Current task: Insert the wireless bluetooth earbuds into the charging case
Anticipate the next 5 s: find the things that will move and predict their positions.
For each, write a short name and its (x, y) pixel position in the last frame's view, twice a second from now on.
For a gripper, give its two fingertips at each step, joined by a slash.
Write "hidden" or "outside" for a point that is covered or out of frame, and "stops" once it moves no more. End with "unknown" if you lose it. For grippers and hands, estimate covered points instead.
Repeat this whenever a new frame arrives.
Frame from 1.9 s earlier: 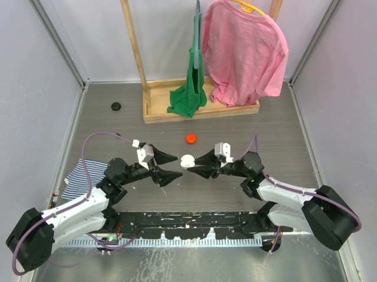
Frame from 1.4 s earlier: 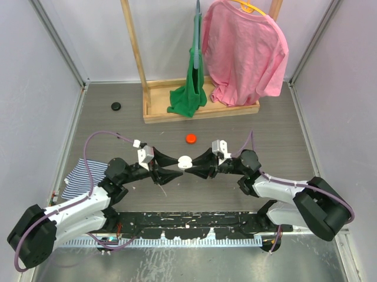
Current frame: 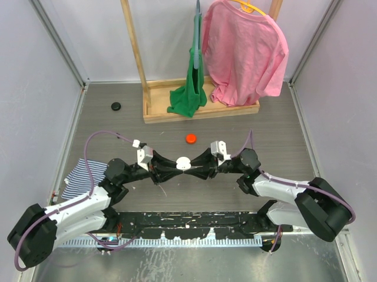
white charging case: (183, 163) (183, 163) (181, 163) (179, 162) (177, 161) stops
robot's left gripper: (181, 165)/(182, 169) (180, 164)/(181, 168) (180, 165)/(181, 169) (176, 163)/(178, 168) (175, 162)/(176, 166) stops
robot's right gripper: (184, 171)/(184, 164) (185, 172)/(185, 165) (186, 170)/(187, 162) (195, 153)/(200, 146) (212, 145)/(222, 142) (216, 147)/(225, 145) (215, 154)/(224, 152) (217, 155)/(224, 154) (221, 152)/(225, 152) (219, 153)/(222, 152) (217, 148)/(221, 148)

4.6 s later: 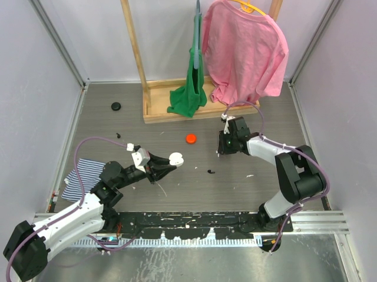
white charging case: (176, 159) (176, 159) (176, 160) (176, 159) (172, 156) (169, 154) (167, 154) (166, 153) (166, 153) (164, 152) (163, 151)
robot's left gripper: (174, 161)/(176, 165) (174, 161)/(176, 165) (174, 161)/(176, 166) (174, 161)/(175, 165) (170, 157)/(172, 161) (167, 156)/(169, 159) (165, 155)/(168, 159) (165, 155)/(167, 159) (164, 155)/(167, 159) (163, 154)/(166, 157) (162, 153)/(165, 157)
robot's right gripper: (219, 152)/(222, 151) (217, 150)/(221, 149) (216, 151)/(218, 151) (218, 150)/(221, 149) (214, 150)/(217, 148) (211, 153)/(215, 150) (216, 153)/(220, 150) (217, 150)/(219, 149) (218, 151)/(220, 149) (211, 152)/(212, 151) (207, 155)/(208, 154)

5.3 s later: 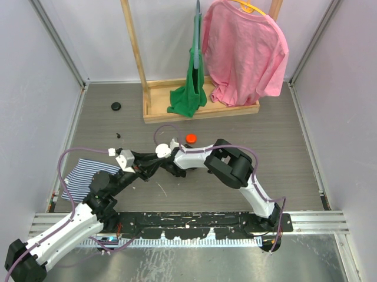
robot's right gripper: (205, 157)/(207, 154) (202, 157)/(204, 154) (204, 154)/(207, 151) (206, 152)/(210, 150) (209, 152)/(212, 150) (210, 152)/(211, 151) (208, 153)/(209, 152) (203, 158)/(204, 158) (201, 162)/(202, 160) (203, 153)/(208, 148) (200, 153)/(204, 145)

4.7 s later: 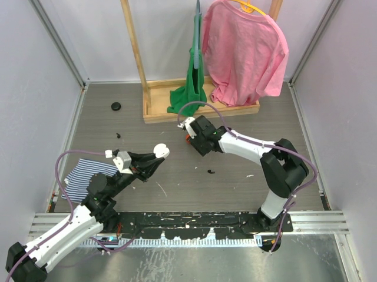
robot's left gripper: (160, 153)/(163, 156) (160, 153)/(163, 156) (161, 153)/(164, 157) (161, 153)/(164, 157) (161, 153)/(164, 157) (162, 154)/(165, 157) (164, 155)/(167, 158) stops
robot's right gripper: (201, 151)/(206, 145) (202, 153)/(204, 144) (201, 154)/(202, 147) (201, 154)/(202, 149) (202, 154)/(202, 151) (201, 149)/(203, 146) (193, 145)/(196, 142) (180, 147)/(183, 144) (164, 156)/(167, 153) (164, 157)/(167, 154) (160, 158)/(168, 150)

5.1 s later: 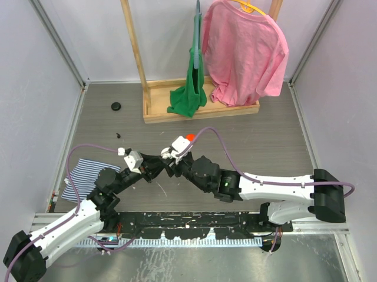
white charging case: (167, 154) (171, 158) (174, 162) (174, 161) (174, 162) (175, 160) (177, 150) (179, 145) (180, 141) stops
robot's left gripper: (166, 157)/(169, 160) (169, 159)/(171, 163) (172, 164)/(174, 168) (172, 164)/(174, 168) (172, 163)/(174, 167) (172, 161)/(175, 165) (173, 151)/(176, 153) (176, 148)/(180, 148) (179, 142)/(184, 141) (169, 144)/(183, 140) (132, 137)/(152, 131)
robot's right gripper: (160, 158)/(169, 149) (165, 149)/(176, 136) (172, 155)/(182, 141) (168, 167)/(174, 157) (171, 167)/(174, 157) (177, 163)/(182, 149) (199, 154)/(214, 143) (220, 147)/(240, 143) (224, 144)/(243, 142) stops

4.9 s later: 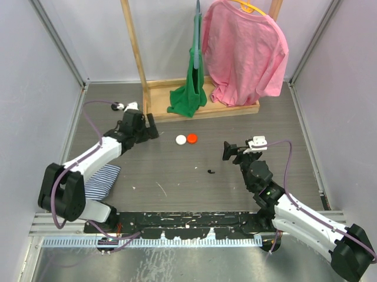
black charging case: (116, 106) hidden hidden hidden hidden hidden hidden hidden hidden (176, 175) (175, 175)
robot's left gripper: (138, 138)/(157, 132) (107, 127)/(127, 119) (107, 115)/(125, 108) (107, 110)/(121, 105) (112, 109)/(121, 107) (113, 114)/(121, 110) (130, 132)/(138, 128) (146, 160)/(155, 156) (162, 178)/(172, 174) (164, 177)/(179, 171) (163, 166)/(179, 167)
robot's right gripper: (226, 142)/(246, 141) (226, 142)/(246, 141) (225, 143)/(245, 142) (223, 146)/(243, 144) (222, 147)/(242, 144) (218, 148)/(238, 144) (214, 149)/(233, 144) (211, 150)/(229, 144) (210, 151)/(228, 145) stops

